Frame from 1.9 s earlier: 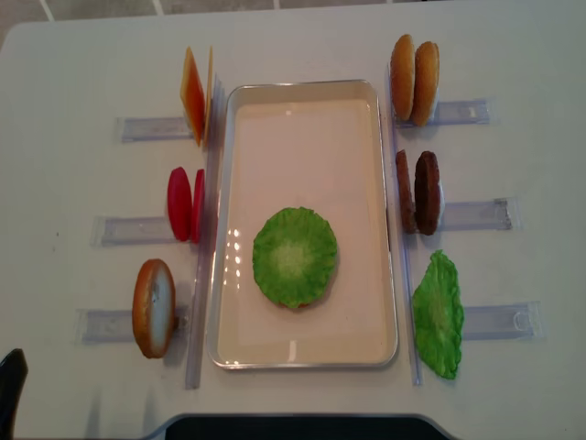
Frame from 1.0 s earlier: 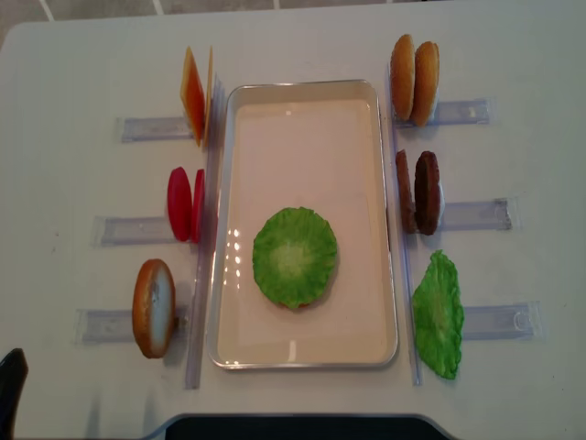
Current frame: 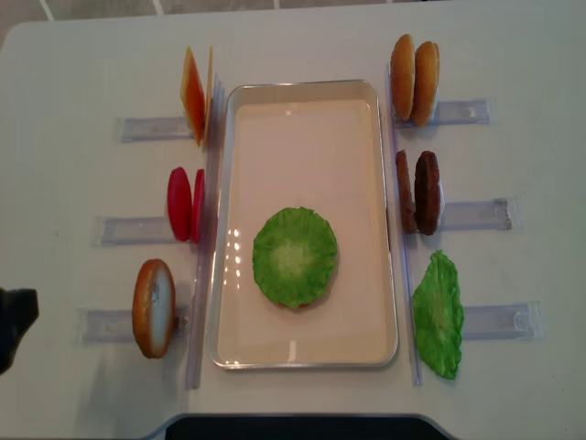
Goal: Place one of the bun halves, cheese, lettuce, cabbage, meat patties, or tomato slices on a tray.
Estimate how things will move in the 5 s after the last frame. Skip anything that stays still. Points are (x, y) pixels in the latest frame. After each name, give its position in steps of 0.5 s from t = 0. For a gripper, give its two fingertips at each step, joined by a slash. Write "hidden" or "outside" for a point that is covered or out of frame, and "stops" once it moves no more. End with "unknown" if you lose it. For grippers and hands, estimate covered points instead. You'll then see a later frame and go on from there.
black robot gripper: (0, 295)/(35, 291) (0, 225)/(45, 217) (3, 147)/(63, 140) (44, 148)/(103, 143) (85, 150)/(142, 146) (126, 152)/(182, 148) (170, 173)/(224, 172) (176, 192)/(230, 193) (182, 205)/(229, 208) (189, 210)/(209, 212) (188, 208)/(199, 210)

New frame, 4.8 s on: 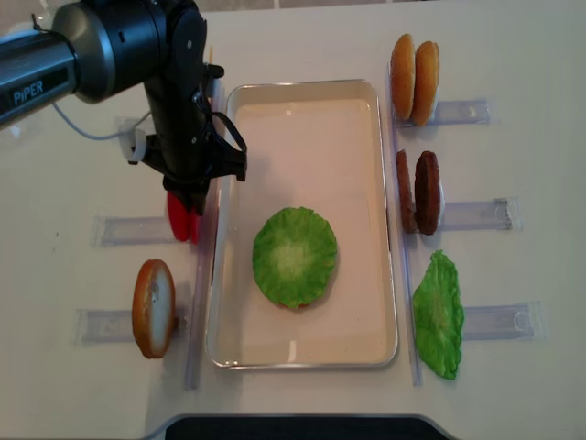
red tomato slice: (196, 205) (195, 197) (216, 196) (243, 199) (283, 215) (309, 229) (313, 237) (314, 240) (312, 242) (310, 245) (307, 247)
black robot gripper: (190, 213)/(201, 214) (186, 200)/(196, 203) (205, 203)/(215, 204) (230, 210)/(241, 208) (271, 226)/(279, 223) (296, 240)/(305, 236) (299, 248)/(308, 244) (299, 251)/(308, 248) (297, 253)/(306, 250) (295, 255)/(304, 252) (292, 257)/(303, 254)

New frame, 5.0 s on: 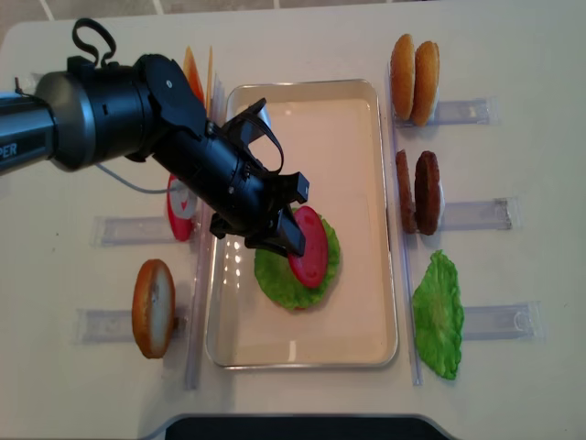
red tomato slice: (308, 247) (302, 252) (298, 257) stops
black robot gripper: (293, 257)/(302, 254) (278, 263)/(309, 253) (258, 270)/(304, 259) (227, 259)/(278, 254) (183, 222)/(238, 222) (95, 186)/(153, 180) (34, 182)/(95, 172) (13, 235)/(77, 224) (0, 336)/(57, 328) (0, 371)/(34, 367) (0, 361)/(31, 358)

